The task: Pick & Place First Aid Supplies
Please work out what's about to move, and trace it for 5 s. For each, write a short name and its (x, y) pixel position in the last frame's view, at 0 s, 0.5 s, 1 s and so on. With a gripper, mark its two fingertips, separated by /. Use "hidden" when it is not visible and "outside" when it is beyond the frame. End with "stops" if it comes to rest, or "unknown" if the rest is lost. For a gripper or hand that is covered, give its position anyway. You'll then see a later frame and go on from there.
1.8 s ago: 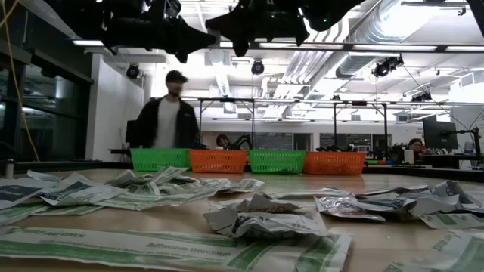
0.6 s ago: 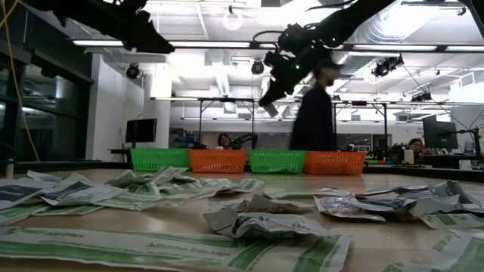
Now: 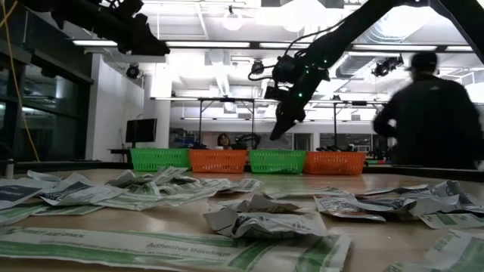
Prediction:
small white packet: (278, 141) (281, 166) stops
small wrapped bandage: (142, 179) (142, 179) (142, 179) (142, 179) (142, 179) (142, 179) (142, 179) (142, 179) (143, 178) (145, 176) (138, 169)
robot's left gripper: (165, 54)/(169, 52) (165, 55)/(169, 53) (167, 57)/(170, 54) (160, 73)/(160, 68) (156, 75)/(151, 70) (140, 101)/(132, 95) (133, 132)/(128, 125) (148, 166)/(147, 164) (132, 189)/(130, 191) (122, 199)/(121, 201) (126, 182)/(126, 182)
robot's right gripper: (272, 140)/(272, 140) (271, 140)/(271, 140) (269, 130)/(270, 131) (265, 102)/(266, 105) (257, 98)/(259, 102) (269, 107)/(271, 109) (292, 104)/(292, 105) (319, 87)/(319, 89) (342, 78)/(342, 81) (342, 76)/(342, 79) (342, 73)/(342, 77)

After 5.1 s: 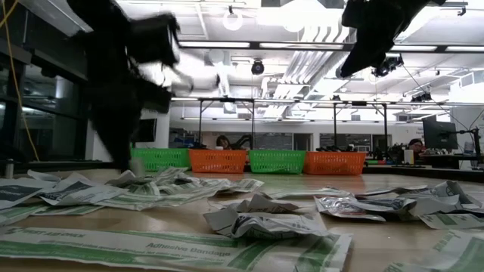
small wrapped bandage: (135, 167) (186, 88) (222, 41) (226, 38) (231, 38) (234, 40) (239, 45) (258, 68) (277, 91) (314, 124) (322, 149)
robot's left gripper: (130, 169)/(130, 169) (180, 90)/(180, 90) (211, 46)/(211, 46) (216, 42)/(216, 42) (226, 46)/(226, 46) (227, 45)/(227, 45) (228, 44)/(228, 44) (218, 38)/(222, 36) (185, 35)/(189, 34) (178, 43)/(181, 42) (172, 54)/(174, 52)
robot's right gripper: (341, 72)/(341, 76) (324, 51)/(323, 57) (291, 30)/(291, 42) (253, 26)/(255, 41) (236, 30)/(240, 45) (238, 42)/(240, 48) (239, 42)/(239, 42) (244, 56)/(244, 56) (286, 91)/(286, 91) (325, 124)/(325, 124) (326, 146)/(326, 146)

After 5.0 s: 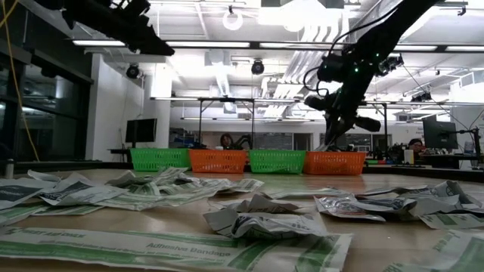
small wrapped bandage: (322, 149) (323, 156) (325, 165) hidden hidden hidden hidden hidden hidden hidden hidden
robot's left gripper: (172, 54)/(174, 52) (172, 54)/(174, 53) (172, 56)/(173, 55) (171, 57)/(173, 56) (166, 79)/(164, 74) (169, 104)/(166, 93) (179, 141)/(184, 127) (173, 169)/(183, 157) (173, 174)/(185, 164) (170, 177)/(183, 168) (175, 175)/(188, 165)
robot's right gripper: (326, 146)/(326, 146) (322, 147)/(327, 148) (324, 142)/(332, 144) (320, 122)/(328, 125) (308, 89)/(314, 94) (306, 68)/(311, 73) (306, 56)/(310, 61) (305, 52)/(308, 58) (305, 50)/(307, 56) (305, 52)/(308, 58) (307, 54)/(309, 60)

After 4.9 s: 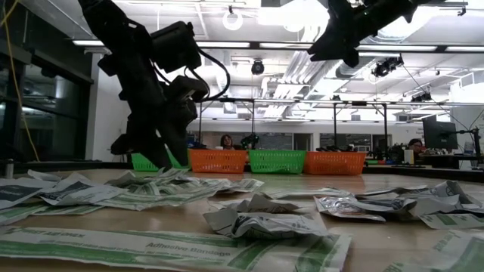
small white wipe sachet: (184, 180) (184, 180) (184, 180) (184, 180) (184, 180) (184, 180) (184, 180) (191, 178) (198, 176) (205, 161) (213, 153)
long green-and-white bandage packet: (166, 178) (168, 179) (169, 179) (169, 179) (169, 179) (169, 179) (167, 178) (170, 179) (173, 180) (179, 174) (186, 171)
robot's left gripper: (173, 176)/(186, 166) (179, 173)/(192, 164) (210, 153)/(217, 144) (211, 147)/(210, 143) (214, 145)/(209, 144) (208, 170)/(197, 172) (191, 185)/(178, 187) (193, 190)/(183, 193) (190, 185)/(189, 185) (195, 159)/(195, 159) (201, 158)/(201, 158)
robot's right gripper: (307, 54)/(309, 60) (307, 55)/(310, 61) (309, 57)/(311, 63) (310, 56)/(311, 62) (310, 57)/(312, 63) (311, 59)/(313, 65) (312, 60)/(314, 66) stops

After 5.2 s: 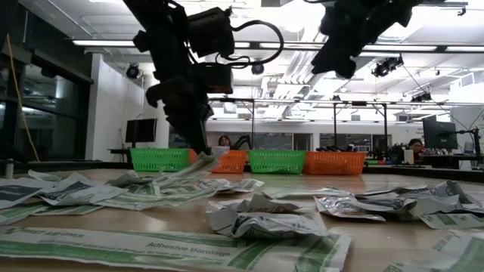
small white wipe sachet: (216, 153) (227, 147) (237, 142) (249, 135) (259, 126) (261, 129) (281, 123) (305, 111) (298, 97) (261, 89) (235, 79)
long green-and-white bandage packet: (190, 170) (205, 167) (219, 163) (236, 158) (252, 153) (251, 166) (245, 185) stops
robot's left gripper: (206, 156)/(206, 156) (213, 154)/(213, 154) (225, 148)/(225, 148) (243, 136)/(243, 136) (250, 132)/(250, 132) (238, 140)/(239, 140) (221, 148)/(223, 149) (219, 120)/(220, 122) (192, 105)/(194, 107) (193, 101)/(196, 101) (209, 101)/(211, 96)
robot's right gripper: (310, 66)/(310, 73) (285, 104)/(287, 112) (256, 115)/(259, 124) (256, 118)/(260, 127) (260, 123)/(262, 126) (265, 126)/(265, 127) (282, 120)/(282, 120) (308, 107)/(308, 107) (303, 96)/(303, 96) (261, 86)/(261, 86) (230, 70)/(230, 70)

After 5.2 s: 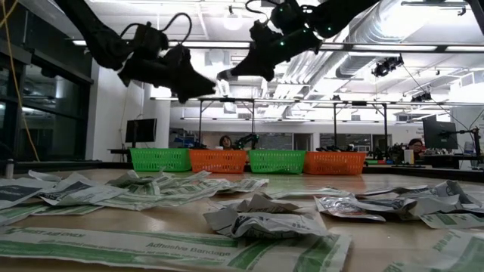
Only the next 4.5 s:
small white wipe sachet: (227, 75) (223, 73) (222, 73) (222, 72) (222, 72) (223, 76) (218, 104) (215, 133) (213, 143) (212, 160)
robot's left gripper: (215, 90)/(215, 83) (217, 84)/(216, 75) (219, 73)/(217, 64) (219, 78)/(218, 68) (219, 75)/(219, 74) (219, 76)/(219, 76) (210, 108)/(210, 108) (214, 134)/(214, 134) (206, 140)/(206, 140) (205, 141)/(209, 139)
robot's right gripper: (231, 72)/(231, 72) (227, 70)/(227, 70) (227, 70)/(227, 70) (226, 69)/(226, 69) (226, 69)/(226, 69) (226, 69)/(227, 71) (245, 64)/(251, 73) (255, 65)/(262, 72) (285, 70)/(294, 75) (308, 67)/(316, 70)

